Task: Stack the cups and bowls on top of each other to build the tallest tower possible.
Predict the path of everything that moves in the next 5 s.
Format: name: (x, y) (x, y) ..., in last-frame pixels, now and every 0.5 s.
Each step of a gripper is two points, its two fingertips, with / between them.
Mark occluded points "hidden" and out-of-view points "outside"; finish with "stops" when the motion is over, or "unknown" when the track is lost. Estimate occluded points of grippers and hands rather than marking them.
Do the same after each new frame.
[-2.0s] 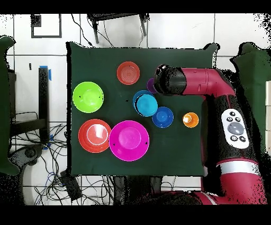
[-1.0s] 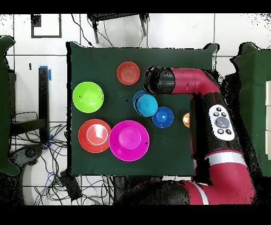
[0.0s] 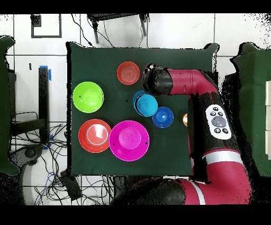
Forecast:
gripper: (154, 69)/(161, 74) (154, 70)/(161, 75) (155, 70)/(162, 75) (157, 72)/(164, 76) (156, 73)/(163, 78) (155, 74)/(162, 78) (155, 74)/(162, 78) (155, 74)/(162, 79) (151, 75)/(159, 79) (151, 76)/(158, 80) (150, 80)/(157, 84)

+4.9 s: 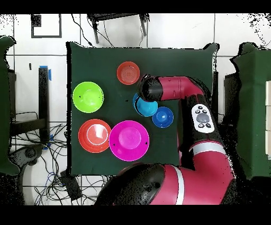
small purple cup: hidden hidden (162, 82) (163, 79) (163, 79) (166, 76) (168, 72) (169, 70) (170, 69) (170, 70) (170, 74)
gripper: (150, 80)/(157, 84) (150, 81)/(157, 85) (157, 77)/(157, 77) (158, 75)/(158, 75) (158, 74)/(158, 74) (160, 71)/(160, 71) (162, 68)/(162, 68) (163, 64)/(163, 64) (163, 65)/(163, 65) (163, 65)/(163, 65) (163, 70)/(163, 70)

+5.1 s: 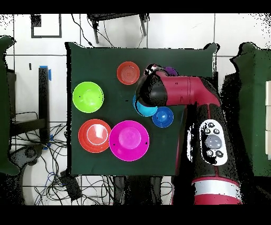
small purple cup: (170, 74) (170, 74) (169, 76) (167, 77) (166, 78) (165, 78) (161, 78) (158, 78) (157, 79) (155, 83) (153, 87)
gripper: (164, 70)/(164, 70) (163, 69)/(163, 69) (162, 71)/(162, 71) (159, 73)/(159, 73) (159, 73)/(159, 73) (158, 74)/(158, 74) (154, 74)/(154, 74) (151, 72)/(151, 72) (151, 74)/(151, 74) (149, 78)/(149, 78) (147, 84)/(147, 84)

